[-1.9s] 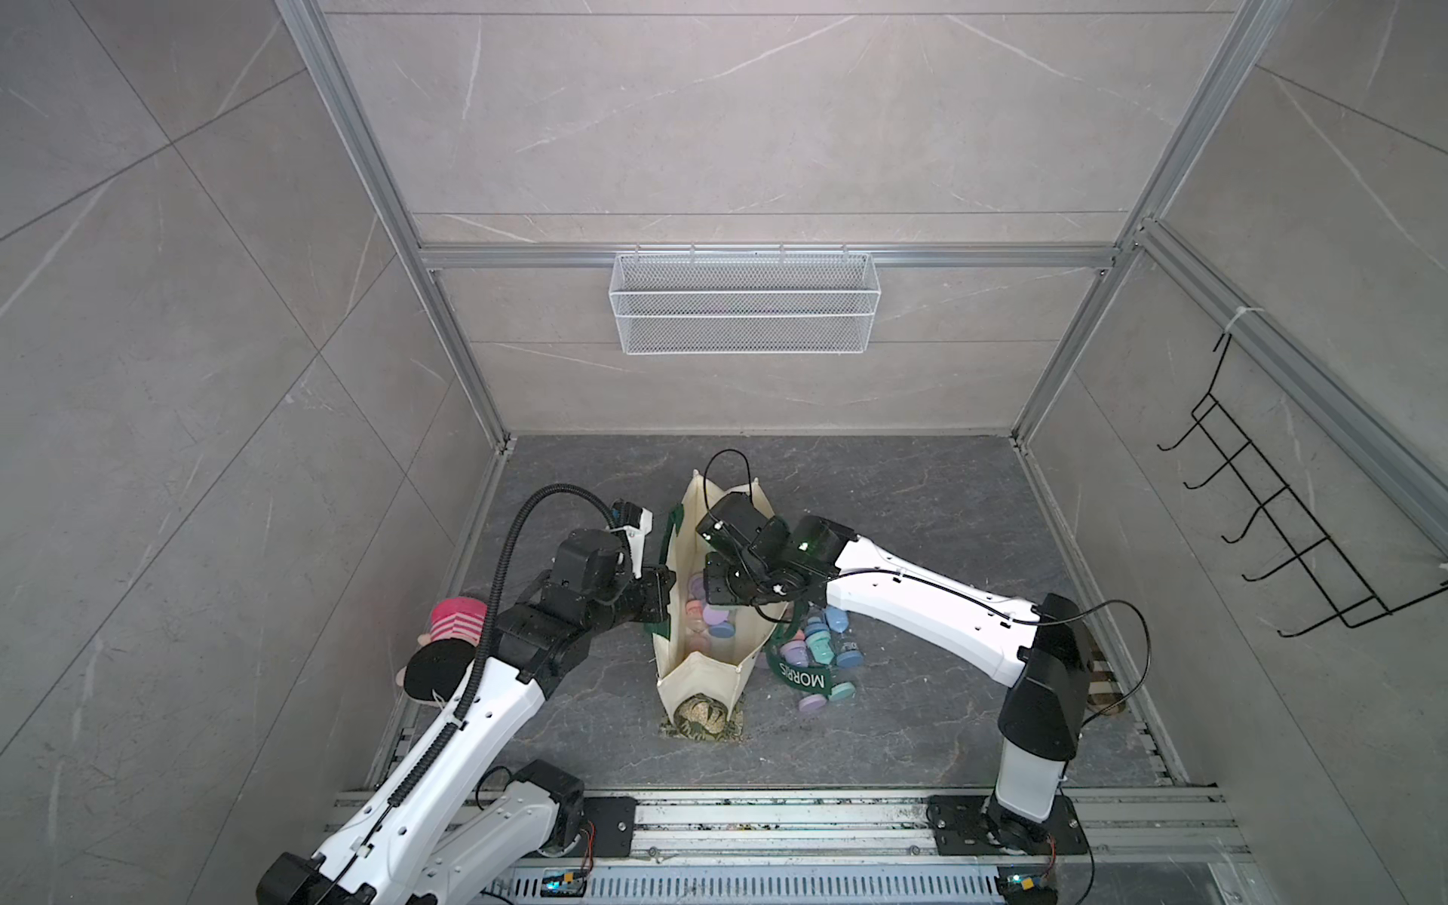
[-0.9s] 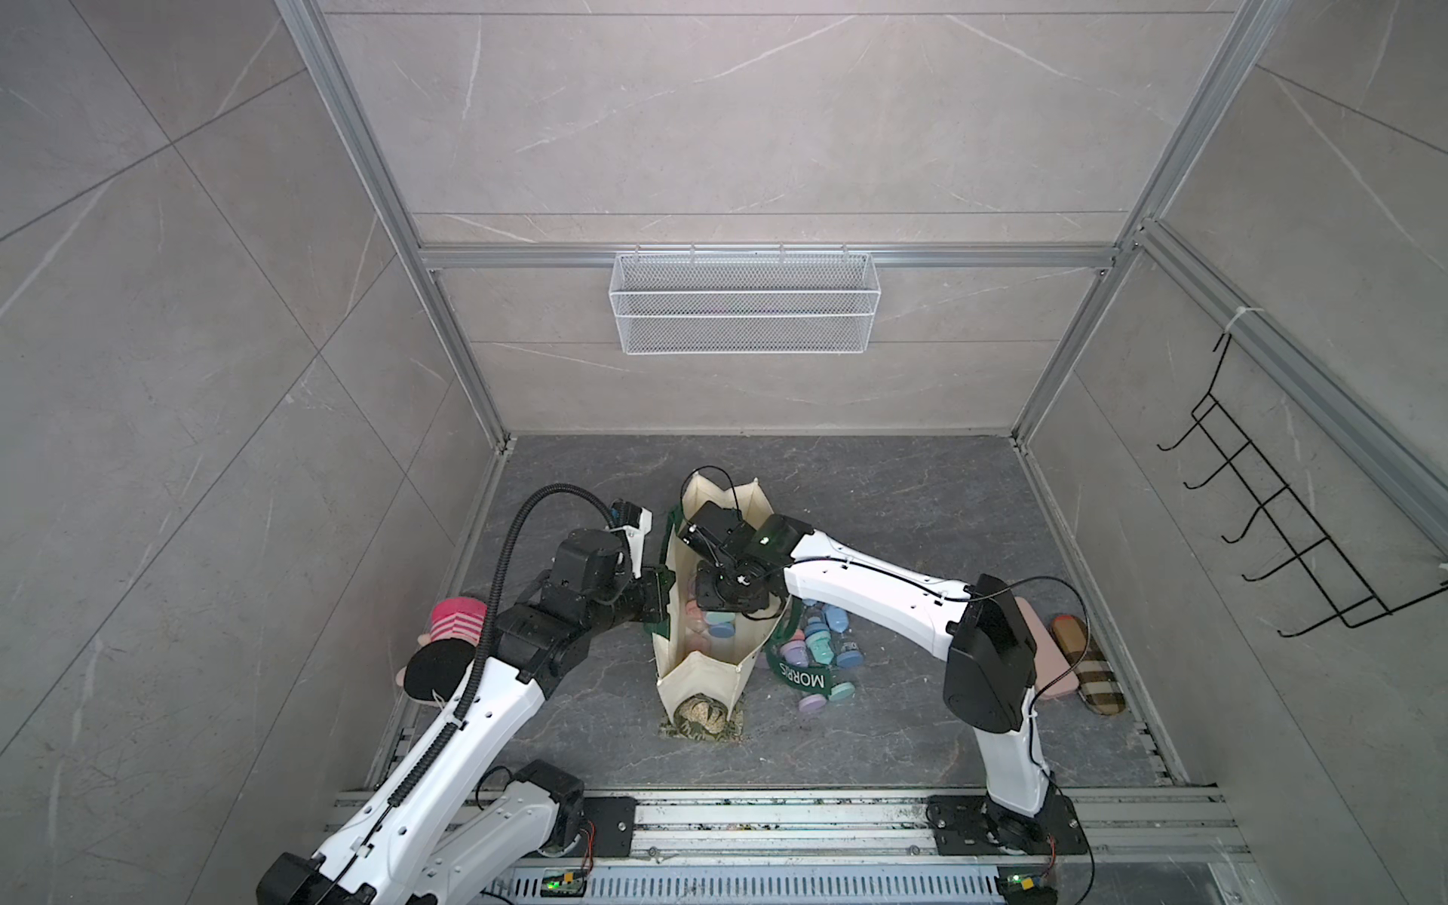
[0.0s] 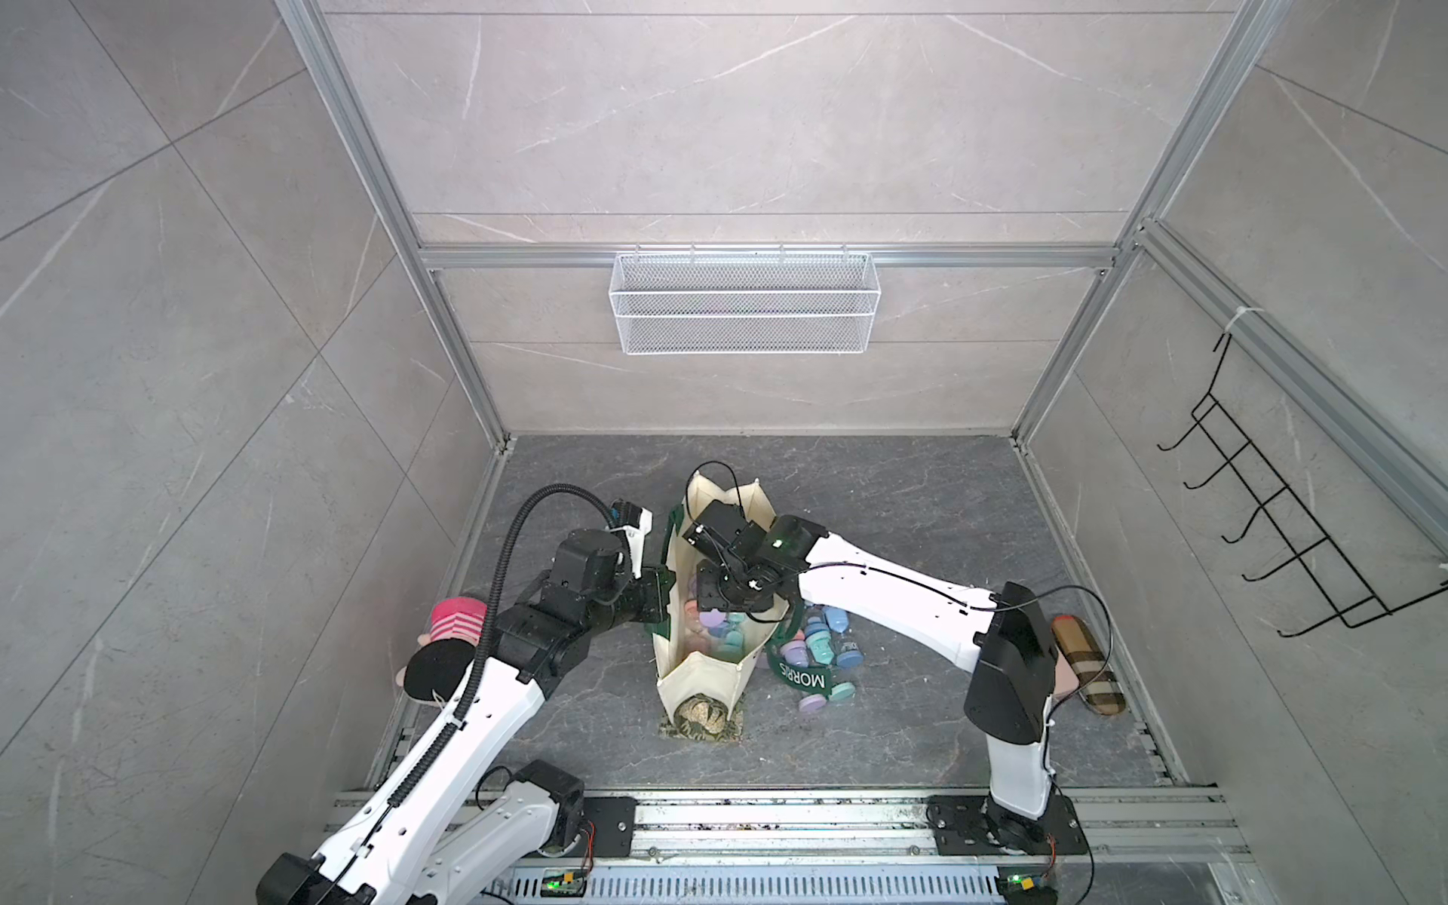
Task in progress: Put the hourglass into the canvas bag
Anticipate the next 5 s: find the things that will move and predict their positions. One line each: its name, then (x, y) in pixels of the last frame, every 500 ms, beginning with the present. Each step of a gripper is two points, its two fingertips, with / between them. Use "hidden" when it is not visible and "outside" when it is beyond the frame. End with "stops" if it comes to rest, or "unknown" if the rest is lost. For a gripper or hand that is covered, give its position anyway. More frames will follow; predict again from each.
blue hourglass: (842, 638) (842, 638) (842, 638) (842, 638) (844, 638) (850, 637) (855, 633) (860, 629) (832, 570) (778, 549) (737, 562)
right gripper: (701, 604)/(735, 604) (781, 590)/(811, 590) (844, 588)/(872, 588) (841, 623)/(868, 619) (834, 637)/(860, 633) (839, 641)/(861, 637) (842, 636)/(865, 633) (846, 631)/(869, 629) (820, 582)/(843, 579) (767, 564)/(790, 561) (727, 576)/(749, 574)

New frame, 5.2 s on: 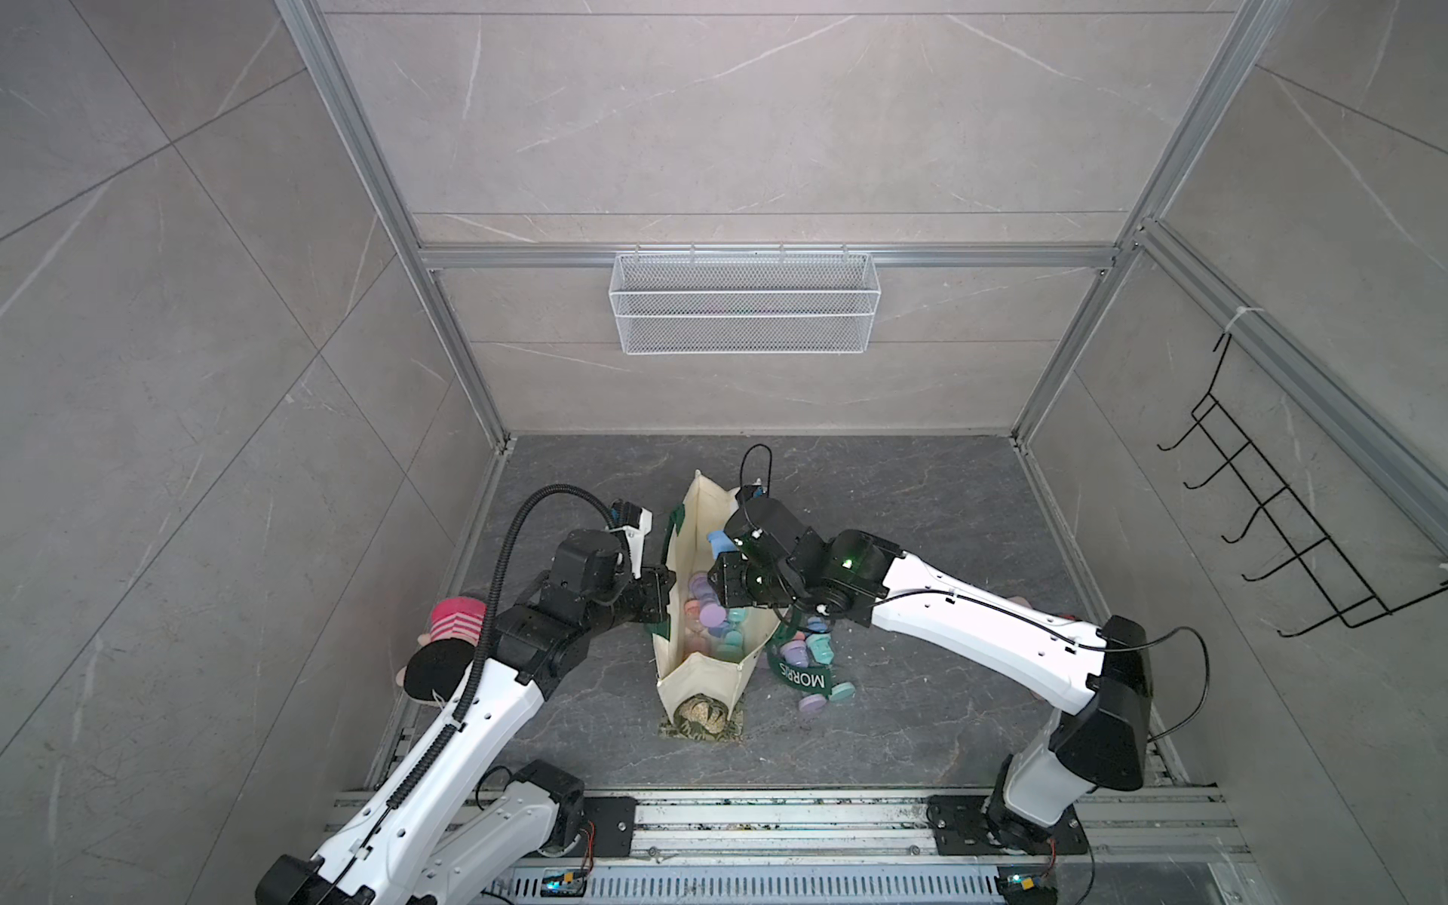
blue hourglass: (726, 568) (720, 585) (722, 596) (726, 602) (728, 611) stops
right gripper: (717, 584)/(740, 581) (710, 597)/(733, 594) (711, 603)/(733, 601) (713, 609)/(735, 607) (712, 613)/(738, 611) (711, 610)/(742, 607) (746, 590)/(777, 588) (782, 570)/(812, 568) (841, 561)/(868, 558) (838, 563)/(864, 558) (819, 556)/(844, 549)

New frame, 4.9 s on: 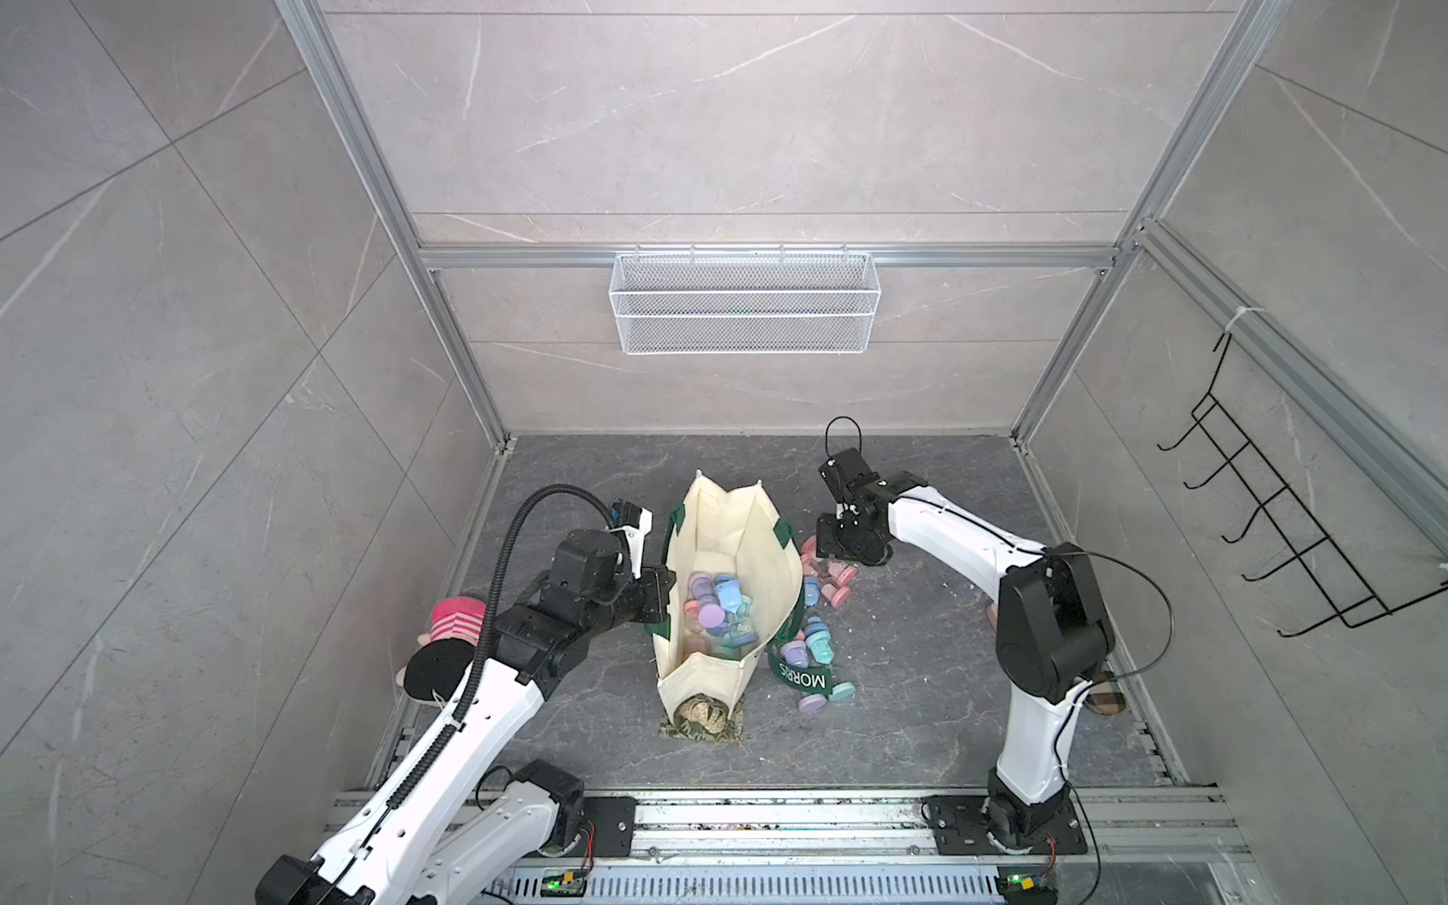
pink hourglass: (826, 561) (828, 561) (839, 564) (860, 569) (861, 551) (808, 536) (751, 552) (714, 577) (709, 592) (703, 599) (694, 611)
right gripper: (819, 554)/(844, 548) (819, 561)/(842, 553) (827, 566)/(849, 560) (847, 572)/(870, 568) (848, 561)/(870, 558) (794, 553)/(817, 551) (737, 566)/(760, 564) (701, 585)/(724, 582) (701, 595)/(725, 590) (700, 595)/(728, 589) (711, 569)/(741, 564)

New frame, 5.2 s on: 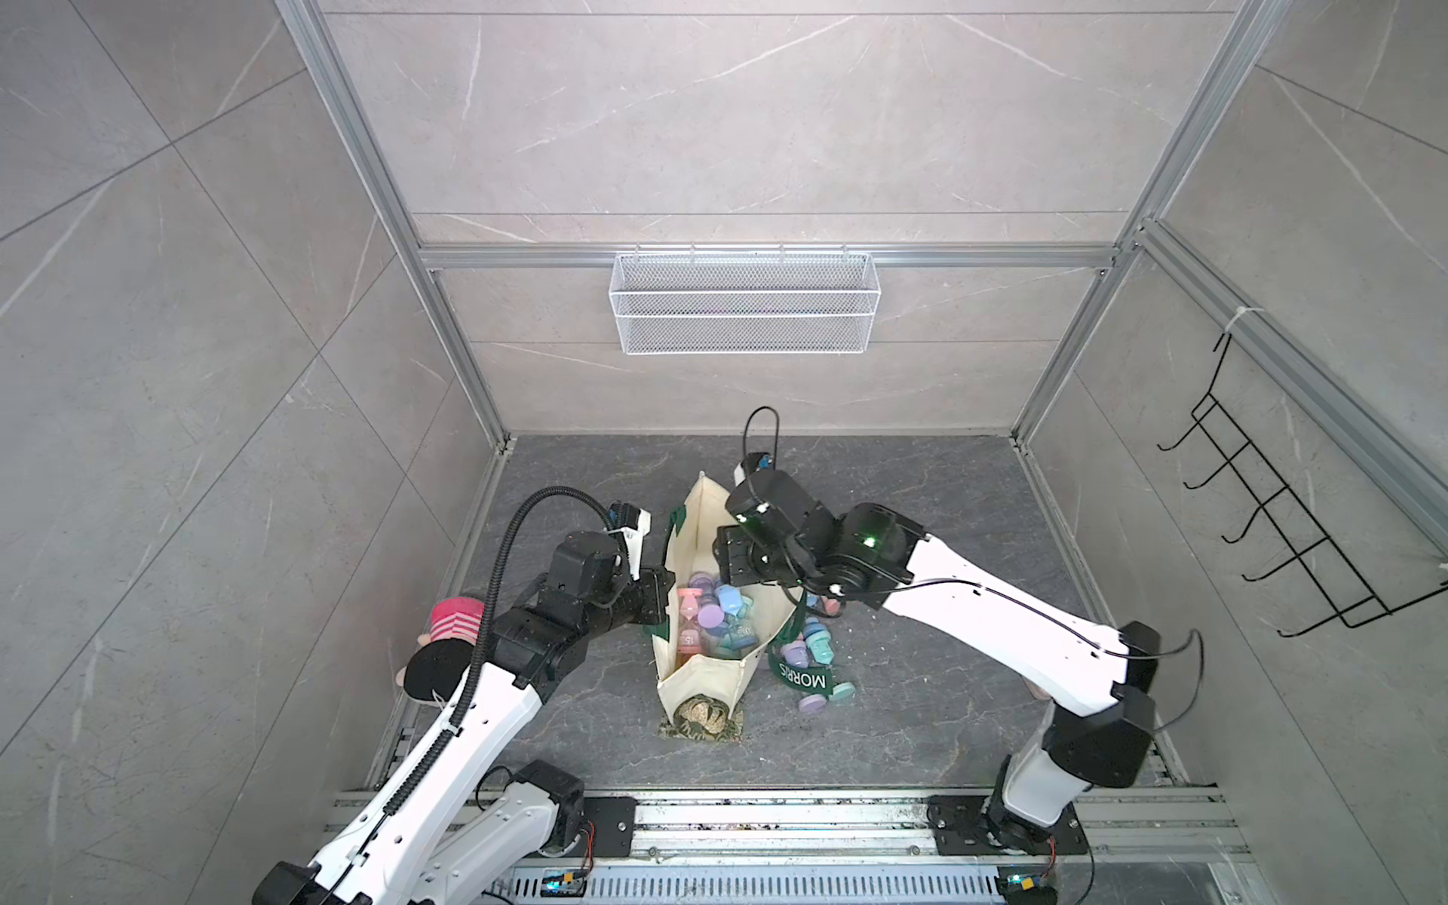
pink hourglass: (823, 584) (823, 584) (823, 584) (823, 584) (823, 584) (829, 580) (830, 575) (832, 567) (833, 563) (852, 572) (866, 547)
right gripper: (717, 557)/(747, 552) (824, 541)/(853, 534) (825, 570)/(852, 562) (820, 581)/(847, 572) (813, 587)/(841, 578) (815, 582)/(839, 573) (817, 578)/(839, 571) (819, 570)/(841, 565) (819, 568)/(842, 563) (838, 577)/(861, 573) (853, 556)/(876, 553)

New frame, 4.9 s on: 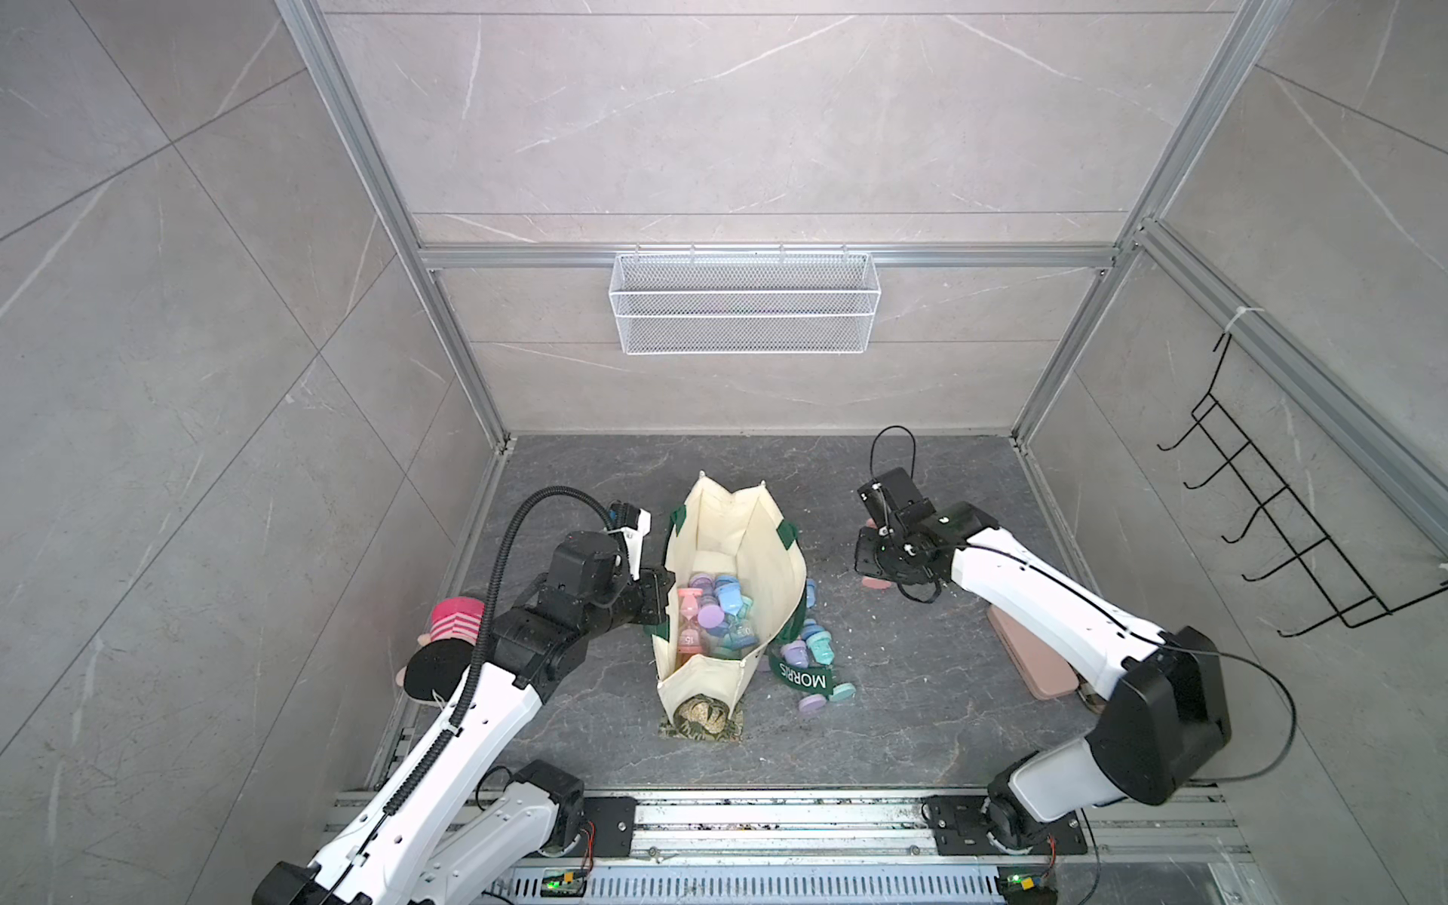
pink hourglass: (873, 552) (837, 527) (776, 532) (754, 551) (724, 577) (710, 596) (708, 611) stops
right gripper: (860, 559)/(882, 557) (826, 543)/(848, 541) (765, 548)/(787, 545) (743, 563)/(765, 561) (713, 586)/(735, 584) (698, 601)/(722, 598) (697, 598)/(726, 593) (747, 563)/(777, 559) (841, 580)/(869, 578) (833, 622)/(860, 620) (826, 643)/(853, 638)

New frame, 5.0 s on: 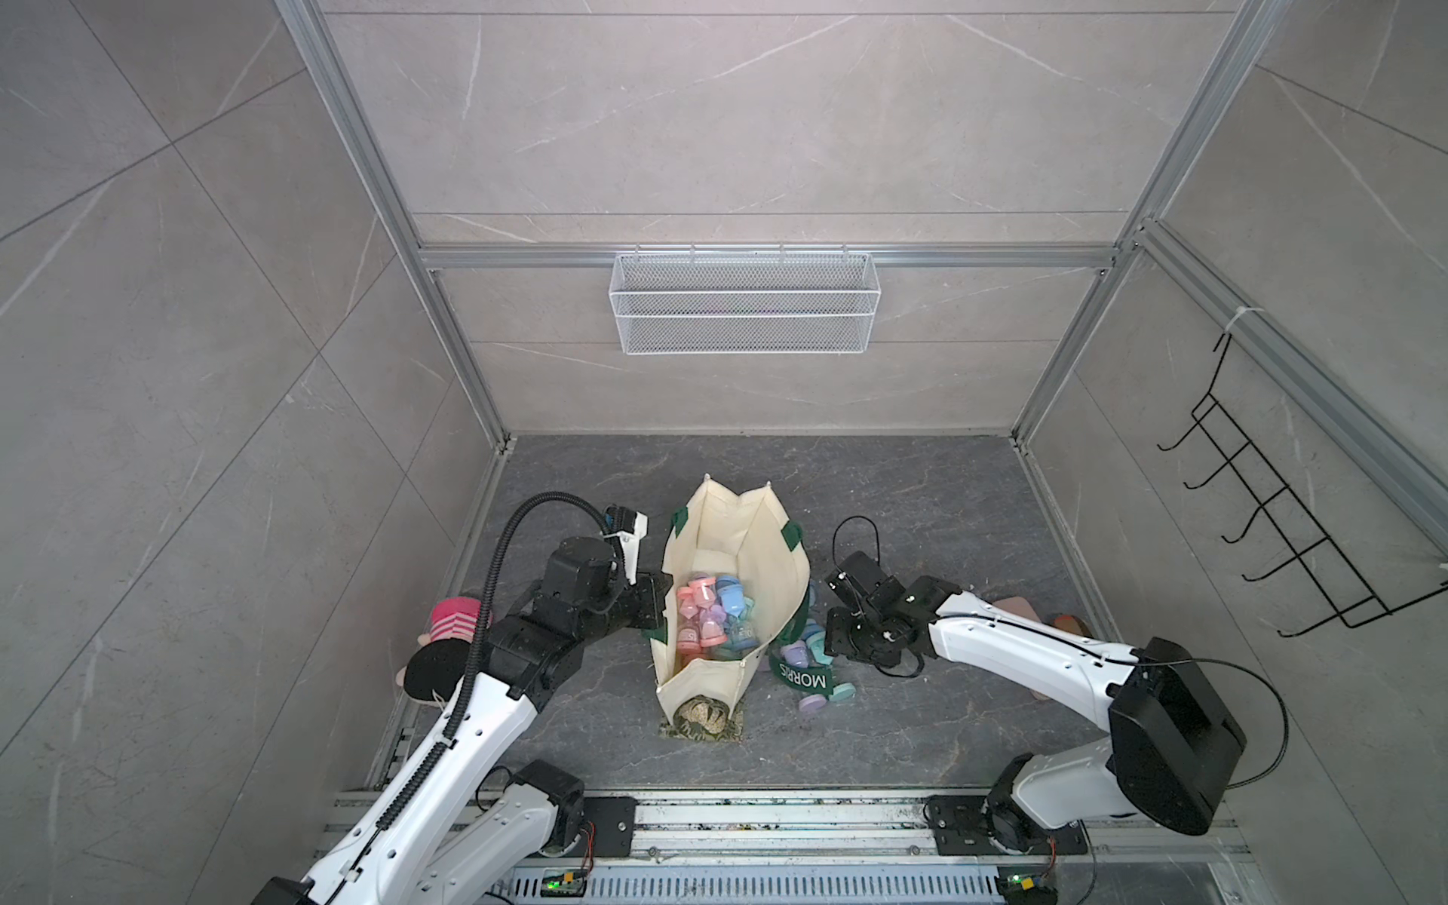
teal hourglass: (830, 670) (830, 670) (837, 668) (846, 663) (851, 658) (858, 651) (869, 619) (843, 574) (791, 545) (752, 556) (736, 570)
right gripper: (826, 643)/(853, 638) (821, 661)/(851, 656) (825, 664)/(850, 657) (833, 661)/(856, 654) (839, 656)/(862, 650) (845, 649)/(867, 644) (855, 616)/(878, 613) (828, 570)/(851, 567) (774, 538)/(799, 536) (736, 547)/(761, 545) (720, 563)/(745, 560)

